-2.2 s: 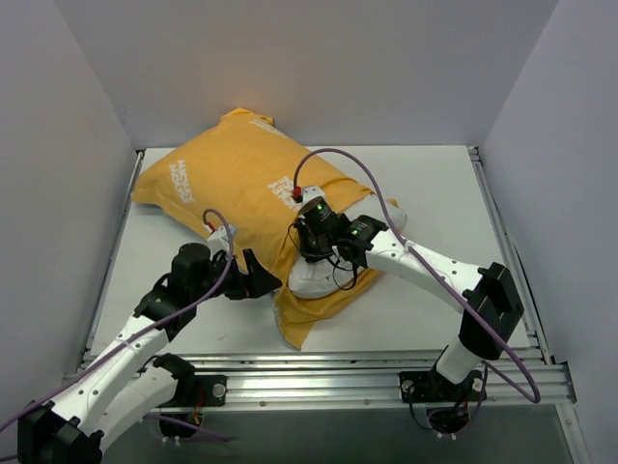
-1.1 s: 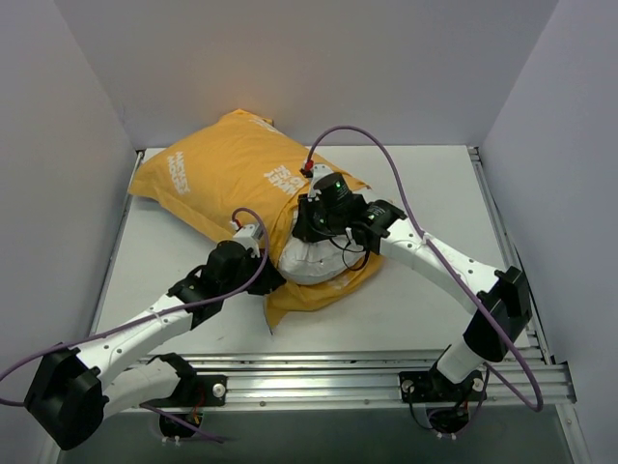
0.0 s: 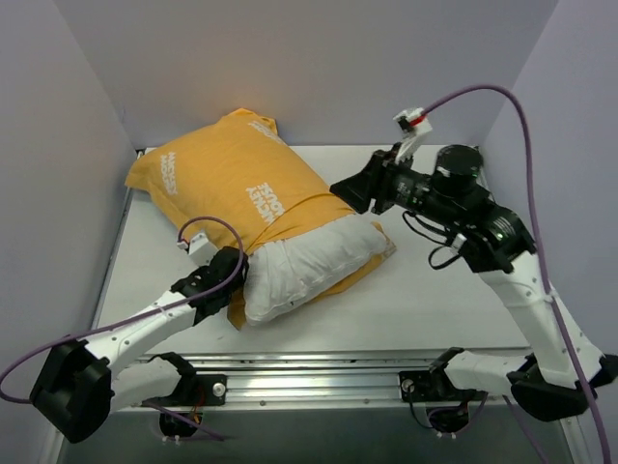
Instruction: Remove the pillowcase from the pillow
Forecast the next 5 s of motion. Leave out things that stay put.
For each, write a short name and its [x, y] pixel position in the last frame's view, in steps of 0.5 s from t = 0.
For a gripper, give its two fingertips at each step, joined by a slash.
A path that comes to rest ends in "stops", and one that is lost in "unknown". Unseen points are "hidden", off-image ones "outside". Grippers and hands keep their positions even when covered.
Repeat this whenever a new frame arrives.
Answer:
white pillow: [270, 218] [270, 218] [288, 229] [332, 231] [339, 214] [337, 210] [337, 210] [337, 209] [340, 204] [337, 205] [328, 212]
yellow and blue pillowcase: [241, 196] [241, 196] [273, 200] [360, 215] [367, 209] [365, 208] [365, 208] [365, 206] [367, 198] [369, 193] [371, 191]
robot's left gripper: [233, 274]/[236, 271] [204, 284]/[227, 263] [215, 274]/[243, 260] [251, 208]/[279, 197] [224, 196]/[251, 185] [241, 280]/[265, 270] [263, 285]/[285, 277] [279, 279]/[279, 279] [281, 259]/[282, 259] [276, 259]/[277, 259] [247, 262]/[247, 262]
robot's right gripper: [333, 188]/[343, 184] [301, 208]/[330, 201] [298, 252]/[298, 252] [307, 255]/[307, 255] [289, 225]/[289, 225] [275, 222]/[300, 216] [297, 234]/[325, 225] [299, 283]/[327, 268] [290, 295]/[317, 280] [316, 267]/[316, 267] [395, 223]/[395, 223]

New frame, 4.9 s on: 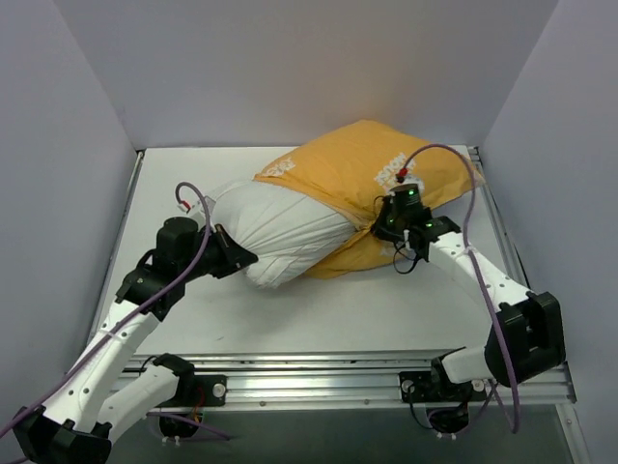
white pillow: [332, 206] [317, 228] [328, 242] [328, 243] [331, 245] [328, 247] [306, 262] [359, 220] [359, 214] [349, 214] [300, 208]
yellow and blue pillowcase: [372, 188] [370, 200] [365, 209] [369, 211] [378, 204] [381, 205] [391, 241] [428, 234] [425, 232] [417, 226] [369, 212]
robot's left gripper: [253, 257]/[253, 257] [229, 291]/[249, 285] [221, 252]/[249, 241] [234, 244]/[260, 232] [251, 241]/[251, 241] [243, 243]/[243, 243] [215, 250]/[215, 250] [200, 251]/[204, 249] [235, 226]/[266, 224] [259, 239]/[287, 236] [228, 269]/[257, 268]
robot's right gripper: [375, 229]/[375, 229] [390, 227]/[400, 231] [394, 189]/[426, 193] [325, 196]/[355, 187] [253, 218]/[279, 196] [287, 200]/[287, 200] [369, 168]/[369, 168] [369, 146]/[383, 148] [377, 177]/[412, 181] [370, 206]/[401, 209] [309, 202]/[338, 197]

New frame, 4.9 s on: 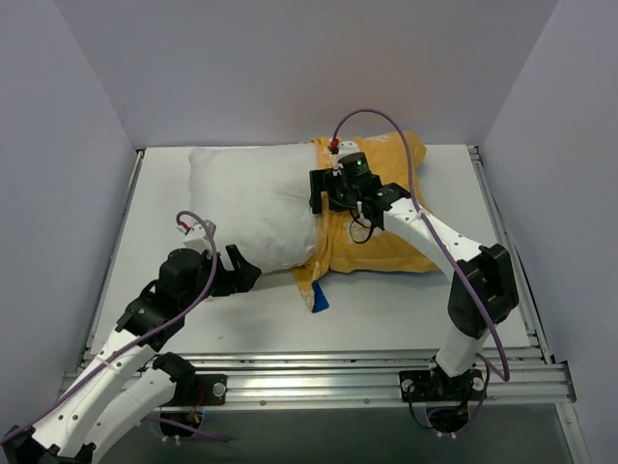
white pillow: [300, 208] [300, 208] [299, 206] [294, 196] [296, 191] [295, 190] [298, 199] [299, 205] [302, 207] [309, 216] [308, 232]
yellow and blue pillowcase: [369, 212] [369, 212] [368, 209] [366, 194] [367, 189] [368, 186] [374, 191] [377, 195] [380, 188] [392, 194] [417, 191]
robot's left gripper: [232, 273]/[260, 271] [251, 249]/[281, 265] [263, 243]/[291, 265] [275, 240]/[295, 267] [277, 233]/[287, 245] [284, 233]/[284, 233] [290, 223]/[290, 223] [288, 230]/[288, 230] [282, 221]/[283, 221] [266, 205]/[267, 205] [268, 209]/[268, 209]
robot's right gripper: [312, 203]/[341, 198] [320, 196]/[353, 193] [362, 217]/[392, 224] [362, 189]/[387, 201] [357, 190]/[382, 201] [353, 196]/[379, 201] [336, 236]/[363, 233] [308, 242]/[334, 234] [345, 222]/[345, 222] [422, 181]/[422, 181] [444, 140]/[445, 140]

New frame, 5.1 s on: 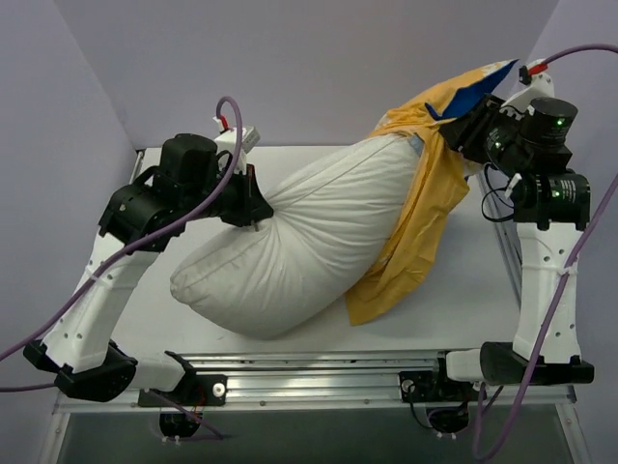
white pillow: [307, 236] [274, 238] [251, 214] [249, 221] [249, 222] [247, 223] [239, 226] [244, 247] [252, 265] [262, 240] [257, 241]
yellow and blue pillowcase: [425, 188] [378, 204] [351, 177] [352, 184] [354, 187] [357, 188] [352, 187] [382, 194] [424, 193] [465, 128] [441, 158]
robot's left gripper: [268, 213]/[268, 213] [224, 187]/[258, 188] [259, 183]/[291, 206] [255, 227]/[282, 250] [268, 239]/[295, 256] [279, 249]/[279, 249] [266, 246]/[266, 246] [210, 245]/[210, 245] [186, 252]/[187, 252] [201, 205]/[201, 205] [203, 223]/[203, 223]
robot's right gripper: [443, 130]/[452, 133] [376, 173]/[406, 179] [357, 199]/[388, 199] [350, 205]/[381, 204] [323, 216]/[352, 211] [300, 227]/[329, 219] [329, 212]/[329, 212] [429, 182]/[429, 182] [467, 132]/[467, 132] [490, 61]/[491, 61] [371, 213]/[382, 212]

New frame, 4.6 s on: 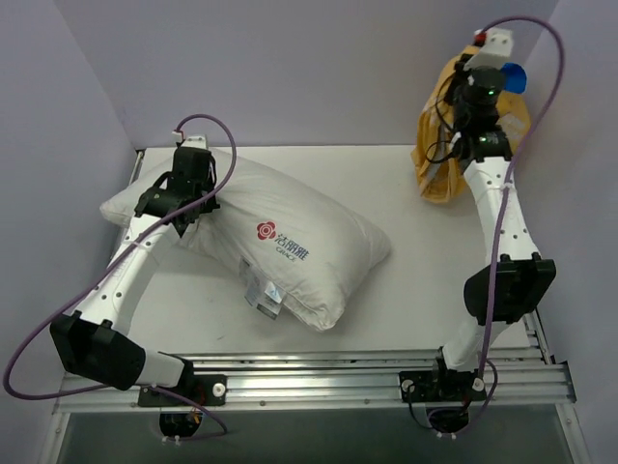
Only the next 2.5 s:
white pillow: [265, 233] [255, 244] [247, 253] stops
yellow and blue pillowcase: [463, 125] [434, 169] [410, 206] stops
robot's left gripper: [204, 200]/[204, 199] [198, 231]/[199, 231] [161, 237]/[197, 230] [103, 213]/[149, 202] [46, 235]/[97, 218] [36, 240]/[88, 219]
robot's right gripper: [457, 74]/[460, 74] [363, 224]/[378, 223] [384, 172]/[422, 176] [483, 154]/[534, 168] [544, 165]/[600, 187] [537, 165]/[594, 186]

